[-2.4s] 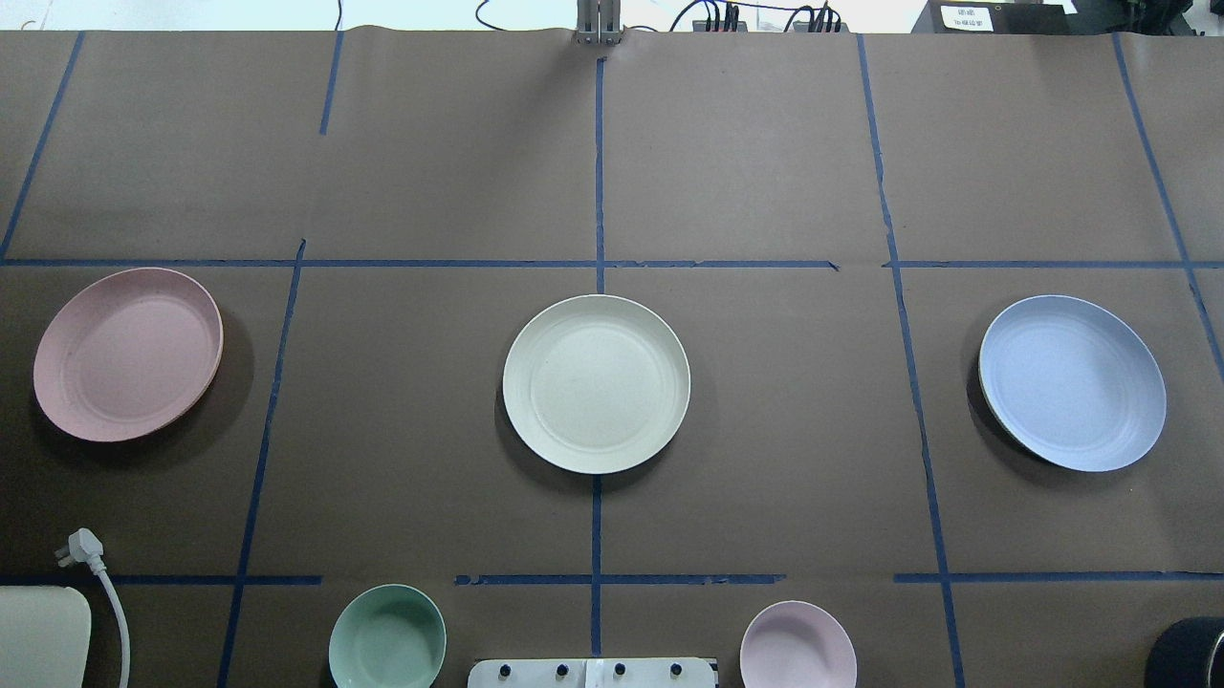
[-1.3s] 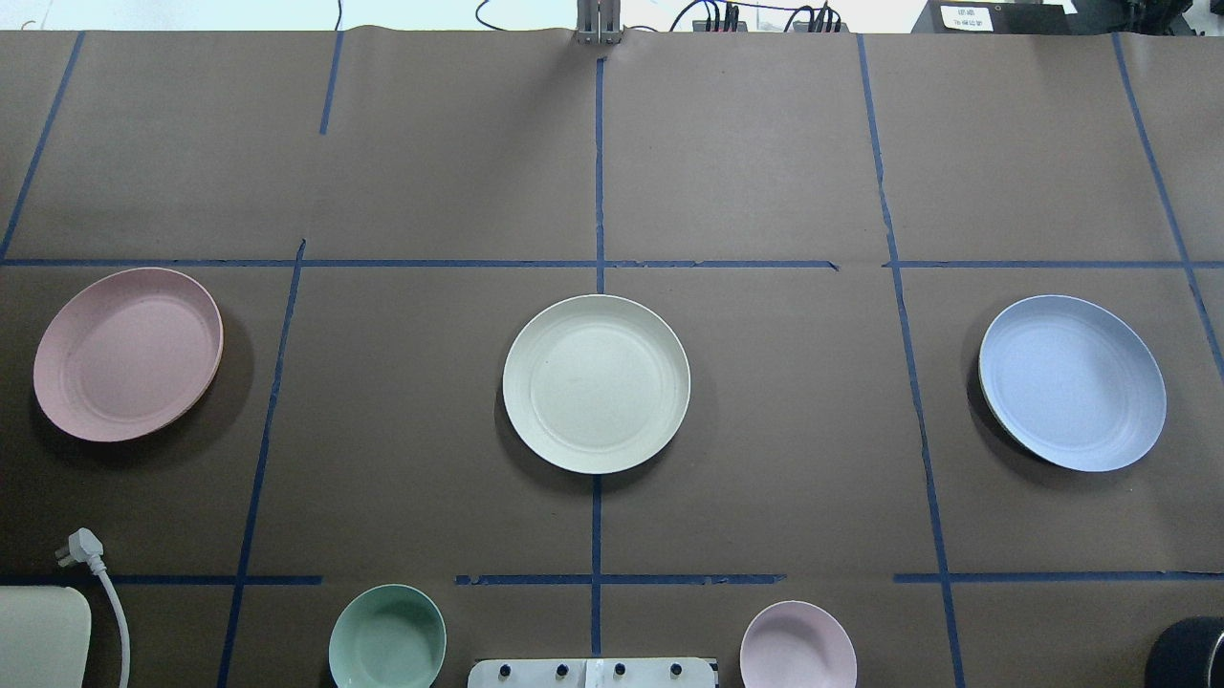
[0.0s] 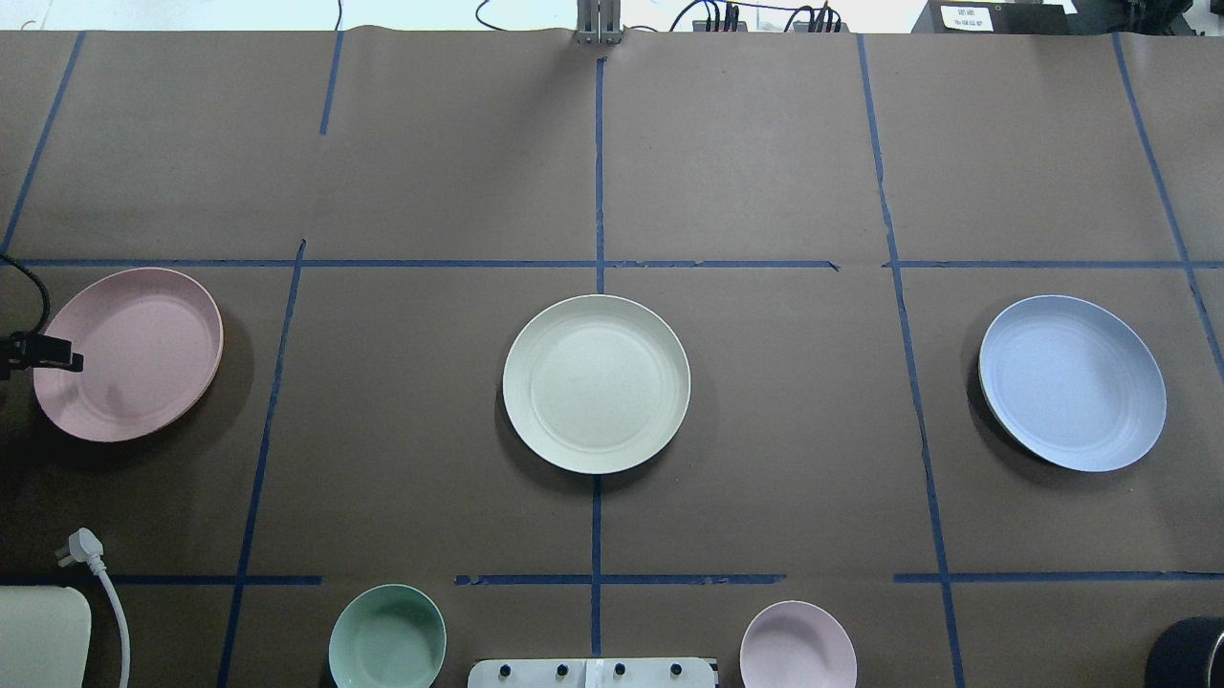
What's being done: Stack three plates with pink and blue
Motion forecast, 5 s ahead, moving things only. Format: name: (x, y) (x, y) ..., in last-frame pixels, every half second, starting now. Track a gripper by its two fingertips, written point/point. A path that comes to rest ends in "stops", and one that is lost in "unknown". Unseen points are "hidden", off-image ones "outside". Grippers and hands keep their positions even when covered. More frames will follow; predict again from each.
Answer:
pink plate: (128, 354) (145, 364) (161, 374) (239, 325) (359, 297) (515, 328) (573, 353) (592, 375) stops
left gripper: (82, 361)/(73, 369) (83, 369)/(76, 376) (84, 377)/(80, 383) (156, 335)/(152, 340) (273, 313)/(269, 318) (429, 345)/(427, 349) (439, 351)/(436, 357) (393, 347)/(387, 356) (165, 326)/(159, 338) outside outside

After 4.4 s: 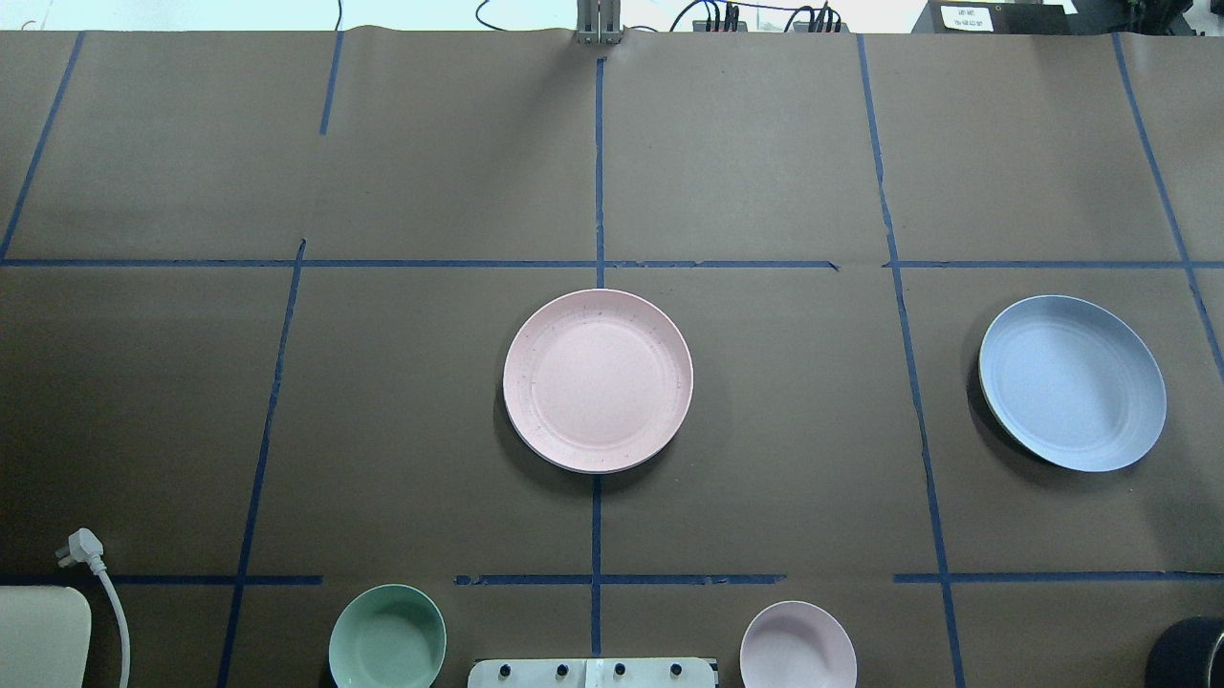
blue plate: (1071, 382) (1071, 382) (1071, 382) (1071, 382) (1071, 382) (1068, 385) (1041, 387) (939, 325) (785, 270) (638, 305) (607, 341)
right gripper: outside outside outside outside (1132, 380)/(1142, 388) (1132, 387)/(1139, 392) (1119, 382)/(1122, 387) (1022, 326)/(1026, 331) (871, 283)/(875, 288) (724, 322)/(726, 327) (685, 333)/(689, 341)

